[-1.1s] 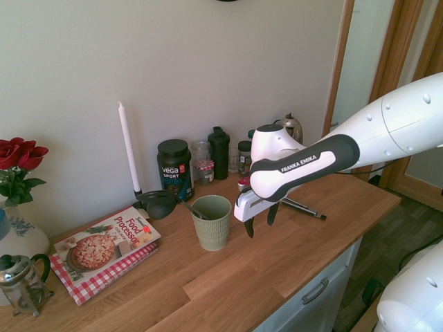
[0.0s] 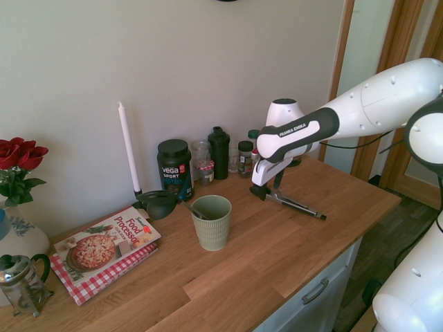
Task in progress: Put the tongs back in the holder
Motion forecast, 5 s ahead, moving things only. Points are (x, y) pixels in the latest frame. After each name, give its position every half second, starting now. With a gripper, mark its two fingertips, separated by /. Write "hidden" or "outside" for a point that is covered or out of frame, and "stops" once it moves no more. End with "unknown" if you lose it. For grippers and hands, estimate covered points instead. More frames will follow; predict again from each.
metal tongs with black tips: (286, 202) (286, 202) (286, 202) (286, 202) (284, 204) (283, 203) (284, 188) (271, 171) (233, 151) (201, 148) (201, 160)
robot gripper: (263, 201)/(276, 190) (265, 203)/(277, 191) (265, 206)/(277, 195) (267, 207)/(276, 198) (270, 205)/(274, 201) (271, 202)/(274, 199) (272, 187)/(276, 183) (259, 168)/(264, 165) (223, 144)/(230, 142) (195, 138)/(203, 137) (195, 150)/(204, 148)

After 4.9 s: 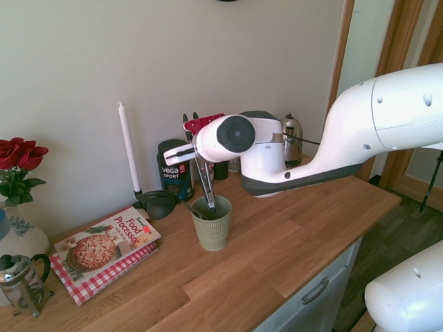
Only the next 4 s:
metal tongs with black tips: (201, 159) (201, 164) (197, 169) (195, 176) (198, 187) (199, 191) (196, 191) (193, 192) (192, 192)
robot gripper: (195, 149)/(204, 147) (195, 156)/(204, 154) (190, 161)/(199, 158) (189, 169)/(198, 166) (191, 180)/(201, 177) (188, 181)/(207, 176) (182, 172)/(210, 166) (189, 193)/(221, 185) (228, 185)/(256, 177)

